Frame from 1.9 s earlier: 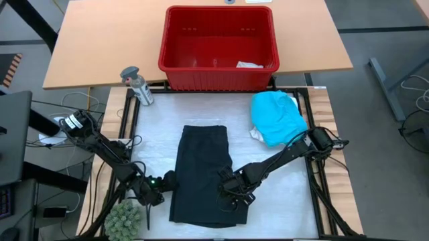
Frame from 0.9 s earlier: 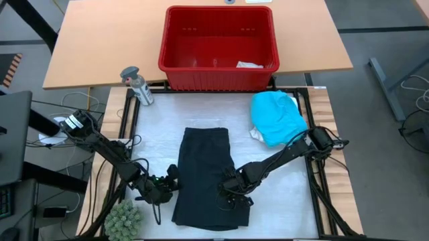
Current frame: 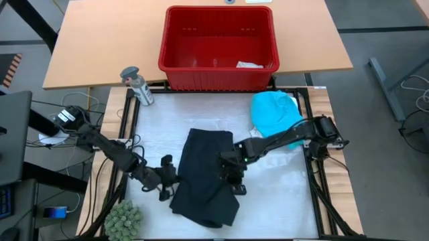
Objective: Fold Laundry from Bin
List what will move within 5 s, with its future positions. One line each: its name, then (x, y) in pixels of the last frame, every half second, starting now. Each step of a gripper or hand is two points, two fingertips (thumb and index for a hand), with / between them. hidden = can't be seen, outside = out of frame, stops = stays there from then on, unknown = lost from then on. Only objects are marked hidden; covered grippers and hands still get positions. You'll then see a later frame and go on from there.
black shorts: (208, 179) (207, 175) (210, 153) (207, 120) (198, 109) (194, 110) (193, 110) (193, 110) (193, 111) (194, 111) (197, 110)
robot's left gripper: (183, 181)/(183, 181) (190, 175)/(190, 175) (195, 157)/(195, 157) (190, 119)/(190, 119) (175, 102)/(175, 102) (170, 102)/(170, 102) (171, 100)/(171, 100) (172, 102)/(172, 102) (172, 103)/(172, 103) (174, 105)/(174, 105) (177, 106)/(179, 104)
robot's right gripper: (228, 189)/(228, 188) (228, 183)/(228, 183) (229, 154)/(229, 153) (228, 110)/(228, 110) (222, 99)/(223, 100) (220, 92)/(223, 93) (205, 121)/(206, 113) (198, 127)/(198, 116) (201, 125)/(201, 114) (204, 123)/(203, 120) (211, 118)/(211, 117)

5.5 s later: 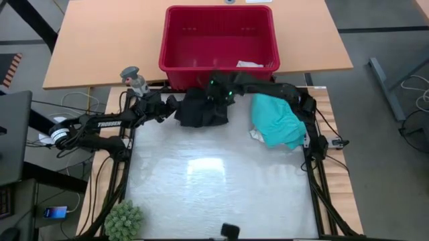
black shorts: (201, 108) (201, 109) (201, 109) (199, 112) (196, 118) (197, 119) (197, 120) stops
red plastic bin: (219, 48) (219, 49) (220, 49) (218, 53) (217, 57) (219, 54) (221, 49) stops
robot's left gripper: (178, 107)/(182, 103) (172, 111)/(178, 108) (173, 107)/(178, 103) (172, 113)/(178, 111) (173, 113)/(179, 111) (174, 113)/(180, 111) (178, 119)/(183, 119) (178, 125)/(183, 127) (167, 127)/(173, 129) (166, 129)/(172, 132) (164, 130)/(171, 132)
robot's right gripper: (217, 101)/(217, 101) (218, 95)/(221, 91) (218, 95)/(222, 89) (219, 108)/(220, 101) (216, 121)/(214, 113) (219, 89)/(221, 82) (214, 106)/(215, 99) (201, 141)/(198, 133) (198, 145)/(194, 138) (194, 155)/(189, 145) (197, 146)/(193, 134)

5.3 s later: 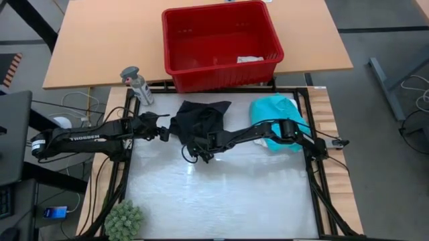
black shorts: (199, 123) (199, 121) (198, 119) (198, 117) stops
robot's left gripper: (164, 129)/(171, 131) (163, 129)/(170, 131) (163, 129)/(170, 131) (163, 129)/(170, 131) (163, 129)/(170, 131) (170, 125)/(176, 126) (185, 119)/(187, 120) (189, 121)/(189, 121) (192, 121)/(192, 121) (189, 108)/(189, 108) (196, 109)/(196, 109)
robot's right gripper: (197, 144)/(193, 133) (196, 134)/(195, 131) (194, 126)/(194, 126) (198, 101)/(198, 100) (199, 92)/(201, 86) (200, 102)/(200, 94) (212, 119)/(212, 118) (204, 112)/(204, 112) (214, 90)/(214, 89) (210, 111)/(210, 111) (207, 115)/(207, 115)

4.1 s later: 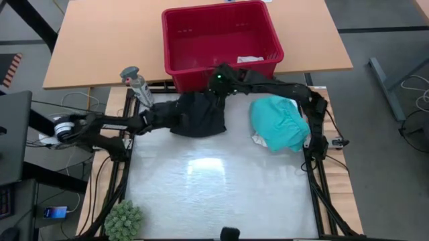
black shorts: (199, 114) (199, 114) (199, 114) (201, 117) (202, 119) (202, 119) (202, 119) (205, 120) (209, 120) (228, 107) (254, 104)
robot's left gripper: (193, 116)/(193, 116) (191, 111)/(191, 111) (196, 110)/(196, 110) (188, 117)/(188, 117) (184, 109)/(184, 109) (180, 117)/(184, 118) (172, 119)/(181, 120) (190, 123)/(197, 123) (199, 122)/(200, 122) (219, 101)/(219, 101) (254, 99)/(254, 99)
robot's right gripper: (213, 91)/(213, 90) (208, 113)/(208, 113) (209, 117)/(209, 117) (219, 124)/(219, 124) (219, 119)/(220, 119) (229, 128)/(239, 122) (218, 127)/(228, 122) (218, 129)/(226, 125) (222, 127)/(223, 126) (246, 108)/(247, 107) (277, 113)/(278, 113)

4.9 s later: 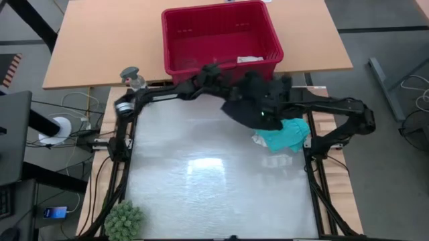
black shorts: (252, 103) (260, 107) (267, 111) (275, 114) stops
red plastic bin: (221, 47) (221, 47) (221, 47) (221, 47) (221, 47) (221, 47) (221, 47) (221, 47) (221, 48) (219, 54) (219, 58)
small white garment: (251, 62) (251, 62) (251, 62) (251, 62) (251, 62) (251, 62) (251, 62) (251, 62) (250, 65) (249, 72) (249, 77)
hand on the left: outside outside outside outside outside outside (200, 208)/(187, 197) outside outside outside (204, 216)/(194, 201)
robot's left gripper: (246, 97)/(246, 97) (265, 104)/(266, 104) (270, 99)/(271, 100) (263, 85)/(267, 88) (260, 80)/(260, 83) (235, 37)/(240, 46) (210, 21)/(218, 28) (206, 28)/(215, 32) (212, 50)/(220, 55) (209, 61)/(217, 67) (220, 48)/(227, 51)
robot's right gripper: (274, 111)/(275, 110) (290, 125)/(292, 125) (293, 130)/(299, 131) (292, 130)/(304, 132) (295, 117)/(305, 121) (297, 83)/(306, 85) (296, 44)/(310, 41) (279, 38)/(290, 35) (274, 34)/(285, 31) (276, 34)/(287, 31) (258, 36)/(266, 33)

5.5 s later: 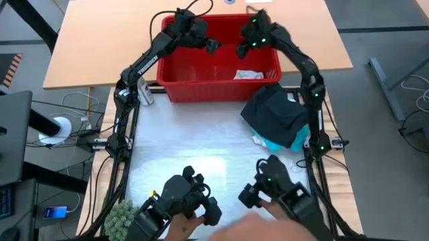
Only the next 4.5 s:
small white garment: (249, 77) (249, 77) (249, 77) (249, 77) (250, 65) (241, 58) (223, 109) (213, 160) (212, 175) (215, 177)
hand on the left: (204, 219)/(192, 206) (202, 224)/(190, 209) (201, 224)/(190, 210) (202, 224)/(190, 210) (198, 227)/(185, 214) outside outside outside outside outside
hand on the right: (260, 202)/(273, 191) (255, 212)/(269, 201) (259, 222)/(272, 209) (262, 222)/(273, 211) (275, 220)/(285, 209) outside outside outside outside outside
robot's left gripper: (215, 40)/(221, 44) (213, 42)/(219, 46) (213, 43)/(219, 47) (213, 42)/(219, 46) (212, 39)/(218, 43) (210, 36)/(214, 42) (191, 60)/(194, 72) (181, 100)/(186, 115) (187, 136)/(195, 151) (193, 145)/(200, 159)
robot's right gripper: (236, 48)/(242, 42) (236, 73)/(242, 69) (242, 86)/(248, 82) (247, 94)/(249, 92) (250, 64)/(250, 63) (248, 50)/(249, 50) (228, 106)/(228, 105) (205, 159)/(205, 158) (240, 184)/(236, 170) (256, 177)/(254, 162)

